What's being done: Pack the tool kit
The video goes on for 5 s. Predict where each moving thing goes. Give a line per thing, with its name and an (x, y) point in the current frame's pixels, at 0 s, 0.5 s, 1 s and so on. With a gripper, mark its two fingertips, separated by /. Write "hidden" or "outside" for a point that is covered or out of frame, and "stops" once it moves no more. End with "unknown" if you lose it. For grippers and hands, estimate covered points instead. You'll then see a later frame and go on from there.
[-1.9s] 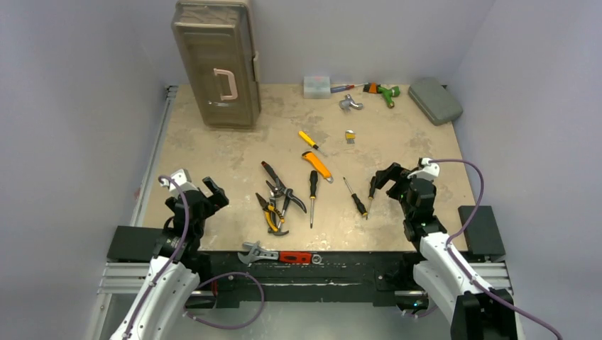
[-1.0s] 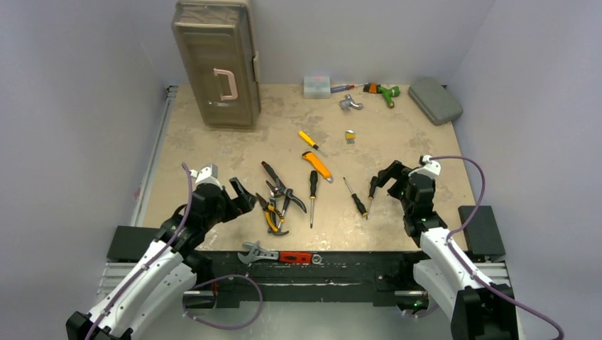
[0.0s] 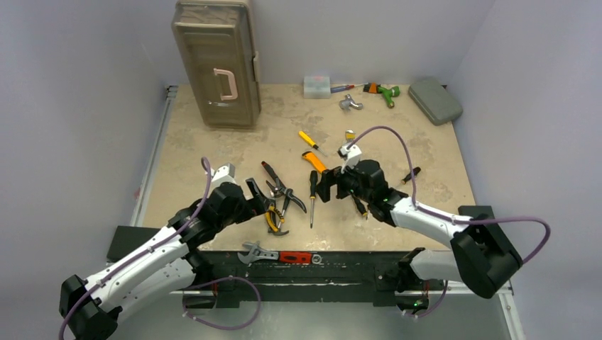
translucent brown toolbox with pink handle: (217, 64) (217, 64) (217, 64) (217, 64) (217, 64) (217, 64) (217, 64) (217, 64) (217, 64) (220, 63) (235, 63)
claw hammer with black and yellow handle: (282, 213) (282, 213) (283, 213) (311, 201) (334, 194) stops
yellow-handled needle-nose pliers: (269, 212) (269, 212) (270, 212) (296, 194) (322, 180) stops
black-handled pliers: (285, 196) (285, 196) (284, 196) (305, 179) (334, 167) (339, 165) stops
red and black utility knife: (274, 176) (274, 176) (272, 175) (300, 161) (334, 149) stops
orange utility knife: (318, 166) (318, 166) (318, 166) hidden hidden (352, 147) stops
black and yellow screwdriver: (312, 196) (312, 196) (312, 196) (323, 194) (369, 196) stops
robot's left gripper: (246, 210)/(270, 202) (239, 216)/(262, 206) (256, 218)/(276, 207) (293, 198)/(310, 189) (318, 180)/(338, 174) (233, 141)/(258, 131) (194, 120)/(216, 107) (175, 92)/(198, 83) (189, 79)/(206, 78) (198, 83)/(208, 83) (214, 89)/(223, 89)
robot's right gripper: (313, 188)/(333, 178) (283, 198)/(303, 183) (276, 196)/(292, 182) (311, 177)/(322, 172) (344, 166)/(360, 164) (321, 139)/(345, 135) (277, 98)/(296, 90) (249, 86)/(266, 77) (235, 91)/(255, 82) (235, 86)/(255, 82) (249, 86)/(267, 83)

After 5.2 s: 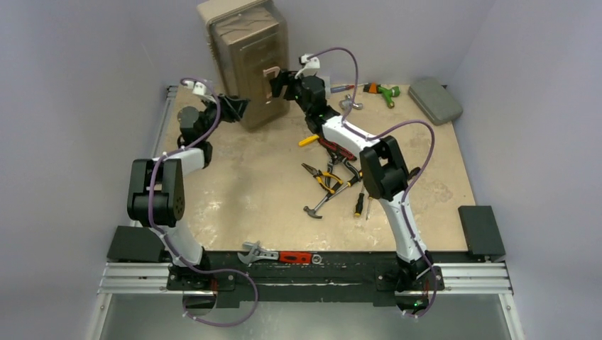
translucent brown toolbox with pink handle: (246, 64) (250, 65) (251, 66) (253, 66) (262, 67) (272, 72) (278, 77) (268, 80) (266, 80) (249, 81) (252, 95)
robot's left gripper: (239, 96)/(248, 98) (215, 94)/(229, 95) (187, 72)/(201, 65) (200, 55)/(208, 45) (219, 81)/(224, 71) (235, 102)/(241, 93) (246, 118)/(254, 113) (201, 100)/(216, 90) (203, 62)/(221, 49) (194, 77)/(206, 62) (167, 112)/(170, 95)
robot's right gripper: (269, 79)/(287, 78) (277, 78)/(296, 78) (280, 78)/(299, 78) (280, 79)/(297, 79) (288, 79)/(301, 78) (310, 71)/(319, 73) (308, 64)/(315, 66) (299, 62)/(307, 64) (297, 61)/(306, 65) (281, 62)/(295, 64) (258, 82)/(274, 79)

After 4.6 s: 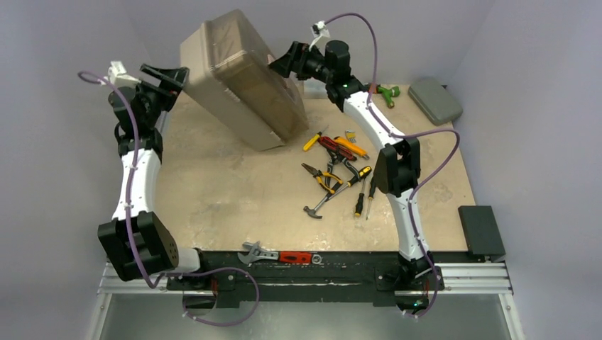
translucent brown toolbox with pink handle: (245, 81) (255, 101) (260, 109) (260, 109) (250, 115) (234, 124) (228, 129) (232, 133) (242, 137) (250, 140) (250, 140)
yellow-handled screwdriver: (315, 139) (324, 136) (330, 135) (331, 134) hidden hidden (331, 134) stops
robot's left gripper: (179, 88)/(188, 72) (180, 121)/(180, 105) (198, 127)/(195, 114) (187, 124)/(195, 109) (193, 152)/(207, 136) (187, 164)/(203, 148) (196, 180)/(212, 165) (203, 182)/(217, 166) (203, 168)/(214, 153) (194, 167)/(209, 151) (206, 138)/(228, 127)
robot's right gripper: (269, 65)/(284, 65) (263, 80)/(279, 78) (274, 82)/(287, 81) (291, 74)/(308, 76) (303, 88)/(322, 93) (280, 125)/(300, 125) (277, 139)/(297, 134) (269, 105)/(286, 102) (268, 152)/(285, 146) (267, 179)/(284, 173) (296, 137)/(307, 141)

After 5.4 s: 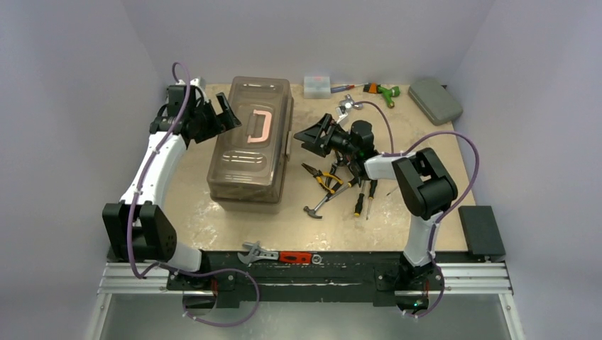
translucent brown toolbox with pink handle: (250, 140) (248, 139) (242, 137) (236, 138) (233, 138) (231, 138) (229, 137) (233, 138) (239, 139) (252, 144) (261, 147)
robot's left gripper: (216, 133)/(239, 123) (222, 131)/(234, 122) (216, 130)/(224, 121) (212, 129)/(217, 120) (208, 126)/(213, 118) (206, 125)/(211, 118) (201, 125)/(207, 117) (200, 123)/(208, 115) (204, 136)/(212, 128) (212, 149)/(220, 141) (220, 159)/(229, 151)
robot's right gripper: (295, 136)/(301, 145) (291, 141)/(295, 151) (280, 135)/(283, 145) (272, 127)/(276, 137) (266, 124)/(271, 135) (268, 130)/(270, 141) (268, 130)/(264, 138) (269, 129)/(264, 138) (268, 121)/(263, 128) (268, 115)/(263, 122) (280, 110)/(283, 119)

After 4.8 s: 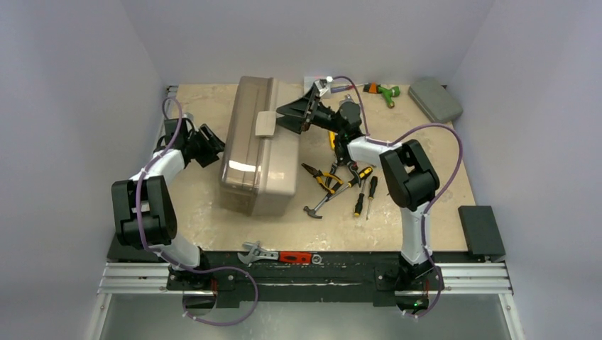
translucent brown toolbox with pink handle: (261, 147) (261, 147) (261, 147) (261, 147) (261, 147) (262, 146) (275, 145) (287, 145) (267, 150) (249, 154) (249, 154)
robot's left gripper: (220, 156)/(229, 148) (213, 160)/(224, 149) (209, 155)/(221, 144) (209, 158)/(221, 146) (209, 158)/(221, 147) (211, 157)/(224, 146) (232, 147)/(248, 139) (260, 134)/(277, 128) (228, 130)/(247, 122) (216, 161)/(237, 150) (210, 162)/(233, 152)
robot's right gripper: (278, 111)/(276, 120) (277, 109)/(288, 116) (264, 125)/(272, 126) (277, 127)/(279, 127) (284, 120)/(291, 124) (289, 134)/(305, 139) (312, 134)/(313, 135) (315, 153)/(316, 155) (300, 165)/(302, 166) (293, 173)/(294, 174) (300, 176)/(300, 176)

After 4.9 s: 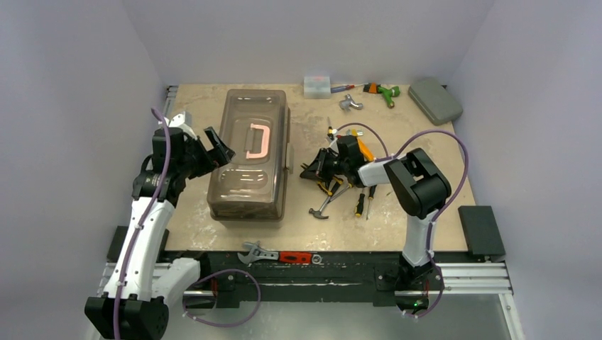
translucent brown toolbox with pink handle: (249, 154) (249, 154) (246, 153) (249, 154) (249, 154) (247, 151) (246, 148) (243, 147) (241, 147) (238, 147) (236, 147)
robot's left gripper: (210, 163)/(233, 153) (202, 158)/(227, 150) (211, 157)/(234, 151) (215, 161)/(238, 155) (217, 161)/(239, 154) (215, 147)/(219, 144) (214, 144)/(219, 140) (205, 154)/(217, 145) (207, 144)/(227, 141) (237, 150)/(262, 158) (246, 155)/(269, 169)
robot's right gripper: (301, 176)/(301, 176) (299, 176)/(299, 176) (288, 155)/(288, 155) (297, 162)/(297, 162) (292, 149)/(302, 155) (289, 145)/(300, 150) (278, 140)/(288, 146) (270, 138)/(277, 143) (268, 137)/(275, 141) (262, 138)/(268, 142) (261, 135)/(267, 139)

